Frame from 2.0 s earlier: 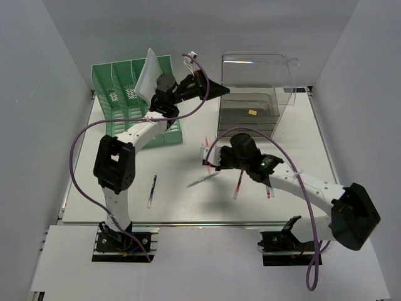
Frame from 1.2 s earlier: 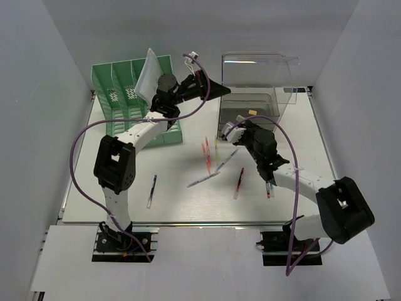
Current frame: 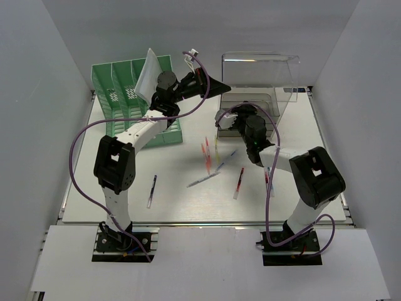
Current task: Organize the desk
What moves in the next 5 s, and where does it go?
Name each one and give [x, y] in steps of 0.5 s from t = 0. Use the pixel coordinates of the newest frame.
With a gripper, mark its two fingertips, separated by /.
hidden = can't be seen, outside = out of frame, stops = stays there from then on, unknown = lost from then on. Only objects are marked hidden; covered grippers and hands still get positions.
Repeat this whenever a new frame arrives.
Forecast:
robot's left gripper: [230, 87]/[230, 87] [230, 86]/[230, 86] [229, 91]/[229, 91] [221, 109]/[225, 108] [210, 118]/[216, 119] [190, 147]/[196, 152] [183, 155]/[191, 164] [180, 154]/[189, 164] stops
robot's right gripper: [241, 108]/[245, 101] [241, 117]/[245, 110] [237, 152]/[237, 152] [243, 152]/[245, 148] [250, 142]/[254, 138] [251, 143]/[253, 143] [253, 144]/[257, 146] [252, 134]/[253, 137] [254, 126]/[255, 129] [255, 123]/[255, 127] [254, 123]/[254, 123]

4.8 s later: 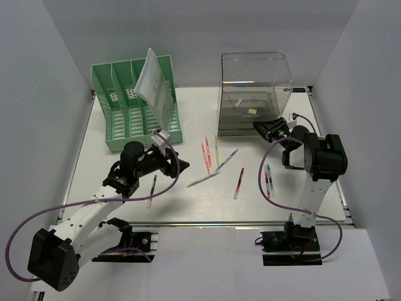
clear organizer drawer: [247, 117] [247, 117] [248, 122] [248, 125] [249, 129] stops
robot's left gripper: [179, 154]/[189, 163] [179, 154]/[189, 163] [179, 155]/[189, 164] [179, 155]/[189, 164] [179, 155]/[189, 164] [179, 155]/[189, 164] [177, 155]/[187, 164] [172, 153]/[178, 156] [166, 151]/[177, 156] stops
robot's right gripper: [254, 123]/[255, 124] [255, 124]/[255, 124] [255, 130]/[255, 130] [255, 132]/[256, 133] [256, 134]/[257, 138] [254, 137]/[256, 143] [258, 143]/[262, 143] [271, 158]/[277, 155] [270, 174]/[278, 169] [269, 178]/[271, 176] [264, 182]/[268, 179]

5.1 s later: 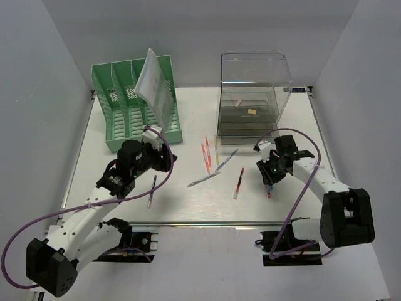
pink-red pen: [267, 182] [266, 183] [263, 183] [258, 186] [259, 166] [254, 138] [250, 132] [247, 129] stops
teal-blue pen: [271, 181] [271, 180] [274, 180] [278, 178] stops
robot's left gripper: [166, 151]/[177, 156] [166, 151]/[177, 156] [165, 151]/[177, 156] [166, 151]/[177, 156] [166, 151]/[177, 157] [167, 150]/[178, 156] [168, 151]/[178, 156] [168, 151]/[179, 157] [175, 154]/[175, 154] [171, 151]/[180, 156] [171, 150]/[180, 156]
robot's right gripper: [264, 182]/[268, 179] [263, 185]/[268, 182] [262, 183]/[264, 182] [257, 186]/[257, 186] [258, 167]/[258, 167] [255, 139]/[255, 138] [253, 127]/[253, 127] [251, 126]/[251, 122] [252, 122]/[252, 122] [247, 162]/[252, 155] [243, 177]/[241, 165]

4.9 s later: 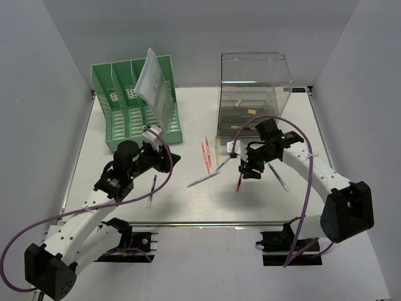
red pen: [239, 183] [239, 183] [239, 183] [239, 184] [238, 187] [242, 160] [247, 135] [247, 132] stops
robot's right gripper: [243, 178]/[242, 165] [241, 178]/[236, 171] [241, 183]/[235, 177] [240, 186]/[237, 184] [237, 188]/[237, 187] [239, 141]/[240, 140] [247, 131]/[247, 129] [248, 128]/[249, 125] [264, 149]/[271, 142] [270, 177]/[281, 167] [275, 178]/[281, 173]

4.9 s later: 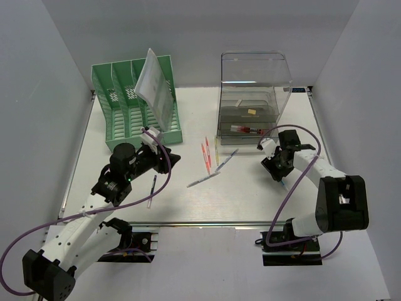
teal-blue pen: [278, 177] [277, 176] [273, 173] [255, 140] [245, 128] [231, 138] [234, 136] [243, 130] [247, 128] stops
robot's left gripper: [172, 150]/[180, 156] [172, 150]/[180, 156] [172, 150]/[180, 156] [173, 151]/[181, 157] [173, 152]/[182, 158] [173, 152]/[182, 158] [174, 152]/[182, 159] [174, 152]/[183, 159] [174, 153]/[183, 160] [184, 161]/[189, 166] [201, 169]/[209, 176]
robot's right gripper: [274, 179]/[281, 172] [276, 177]/[278, 175] [273, 180]/[274, 180] [257, 141]/[258, 140] [246, 130]/[246, 129] [230, 138]/[230, 138] [227, 146]/[227, 145] [246, 123]/[246, 122] [249, 125]/[250, 122] [248, 123]/[248, 123] [246, 164]/[251, 157]

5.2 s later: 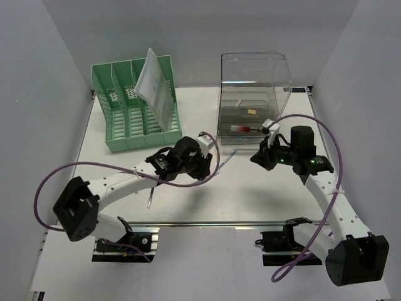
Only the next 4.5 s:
dark purple pen: [152, 191] [152, 191] [152, 191] [152, 191] [152, 191] [153, 191] [157, 188] [169, 175] [202, 147] [232, 122]
robot's left gripper: [204, 168]/[210, 173] [217, 160]/[224, 166] [194, 166]/[199, 169] [160, 169]/[169, 170] [148, 183]/[158, 182] [149, 189]/[158, 189] [155, 189]/[155, 189] [170, 173]/[170, 173] [210, 145]/[210, 145] [237, 120]/[237, 120]
robot's right gripper: [250, 158]/[250, 158] [254, 161]/[259, 156] [256, 160]/[261, 155] [257, 160]/[263, 156] [258, 160]/[264, 155] [258, 160]/[264, 155] [260, 159]/[266, 154] [262, 159]/[268, 154] [273, 154]/[273, 154] [276, 153]/[276, 153]

